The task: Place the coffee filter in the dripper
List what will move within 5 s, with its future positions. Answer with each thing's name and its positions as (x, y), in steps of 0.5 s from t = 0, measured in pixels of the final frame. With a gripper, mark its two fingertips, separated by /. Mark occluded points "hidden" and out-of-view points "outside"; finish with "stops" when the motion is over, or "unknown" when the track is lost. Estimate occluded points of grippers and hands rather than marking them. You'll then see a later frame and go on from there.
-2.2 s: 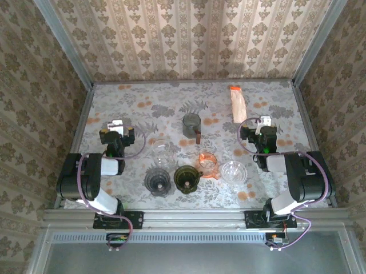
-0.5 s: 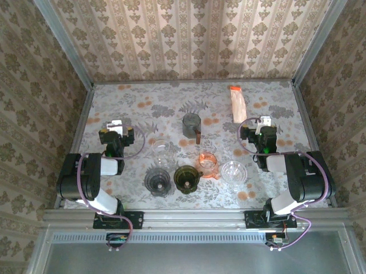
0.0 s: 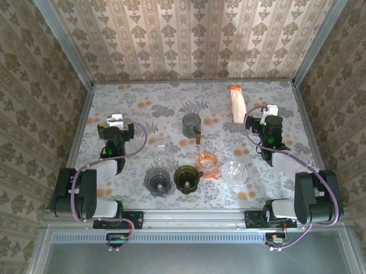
olive green dripper: (187, 179) (187, 179) (187, 179) (187, 179) (186, 179) (185, 178) (179, 168) (176, 160) (175, 153) (175, 146) (174, 141)
smoky grey dripper: (157, 182) (157, 182) (157, 182) (157, 182) (157, 182) (157, 182) (156, 182) (150, 175) (146, 170) (141, 165) (138, 162)
clear glass pitcher: (164, 154) (164, 154) (164, 154) (164, 154) (164, 154) (164, 154) (163, 153) (158, 147) (156, 146) (154, 145) (152, 144)
robot's left gripper: (105, 124)/(126, 122) (89, 115)/(110, 106) (101, 107)/(115, 100) (129, 118)/(140, 116) (126, 151)/(140, 146) (119, 148)/(135, 143) (116, 146)/(132, 142) (115, 148)/(131, 143) (114, 148)/(131, 144) (113, 146)/(132, 141) (119, 139)/(135, 136)
robot's right gripper: (250, 115)/(271, 117) (264, 112)/(280, 126) (229, 122)/(247, 128) (202, 176)/(219, 166) (192, 205)/(206, 192) (181, 205)/(195, 191) (172, 197)/(187, 183) (166, 189)/(182, 176) (158, 175)/(174, 164) (156, 169)/(172, 158) (168, 178)/(184, 165)

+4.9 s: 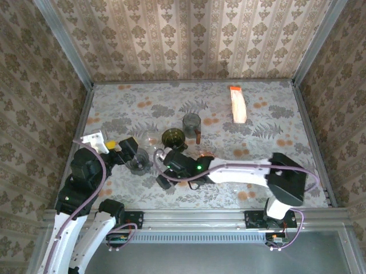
clear glass dripper: (234, 174) (236, 172) (237, 171) (240, 169) (241, 168) (242, 167) (242, 167) (241, 167) (240, 167) (238, 166) (231, 159)
orange glass pitcher: (207, 165) (206, 165) (206, 166) (206, 166) (205, 167) (198, 182) stops
robot's left gripper: (115, 141)/(133, 137) (131, 142)/(145, 139) (132, 141)/(146, 138) (132, 141)/(146, 138) (133, 141)/(147, 137) (134, 140)/(148, 137) stops
robot's right gripper: (161, 178)/(176, 165) (199, 181)/(214, 174) (209, 186)/(224, 179) (212, 178)/(224, 173) (210, 175)/(213, 173) (205, 190)/(207, 188) (205, 189)/(218, 181) (234, 182)/(252, 181) (232, 179)/(246, 180) (236, 178)/(242, 179) (238, 174)/(240, 174)

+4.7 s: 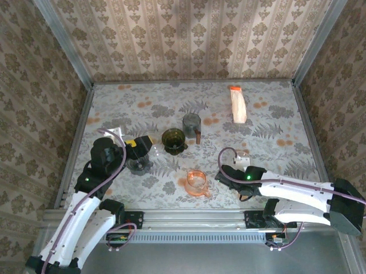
clear glass dripper: (238, 165) (226, 155) (197, 168) (196, 170) stops
robot's right gripper: (238, 178)/(241, 178) (228, 171)/(231, 171) (206, 182)/(208, 181) (205, 185)/(207, 183) (206, 185)/(208, 183) (200, 190)/(213, 179) (212, 155)/(227, 150) (233, 113)/(239, 113) (233, 97)/(236, 97) stops

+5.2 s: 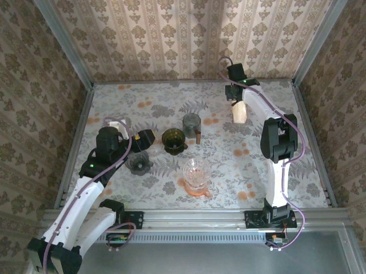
white paper coffee filter: (238, 106) (237, 106) (238, 106) (235, 103) (230, 116) (218, 149) (207, 170) (203, 173) (207, 172) (204, 172) (201, 172)
robot's left gripper: (138, 137)/(152, 133) (139, 136)/(153, 132) (140, 135)/(154, 131) (140, 134)/(154, 130) (140, 134)/(153, 131) (147, 137)/(159, 135) (152, 139)/(165, 139) (162, 145)/(173, 149) (171, 151)/(181, 156) (174, 154)/(185, 161) (182, 160)/(190, 167)
robot's right gripper: (235, 94)/(237, 94) (234, 96)/(237, 96) (235, 95)/(236, 95) (241, 89)/(241, 89) (235, 106)/(235, 106) (224, 150)/(225, 150) (208, 156)/(209, 156) (205, 157)/(206, 157) (208, 154)/(208, 154) (204, 155)/(204, 155) (202, 156)/(203, 155)

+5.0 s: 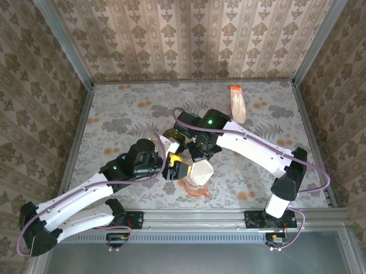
robot's right gripper: (202, 156)/(203, 155) (201, 156)/(201, 156) (201, 156)/(202, 155) (199, 156)/(213, 153) (206, 169)/(218, 165) (202, 171)/(213, 167) (200, 172)/(212, 168) (198, 174)/(210, 170) (197, 175)/(208, 170) (196, 175)/(208, 171) (195, 169)/(209, 163)

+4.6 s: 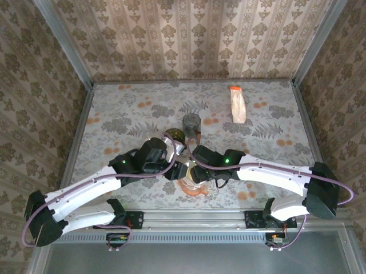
robot's right gripper: (196, 175)/(208, 170) (197, 167)/(211, 162) (205, 169)/(219, 164) (204, 173)/(216, 168) (195, 167)/(209, 162) (195, 171)/(208, 166) (194, 173)/(207, 167) (193, 175)/(206, 169) (193, 175)/(206, 170) (194, 173)/(208, 167) (203, 172)/(216, 167)

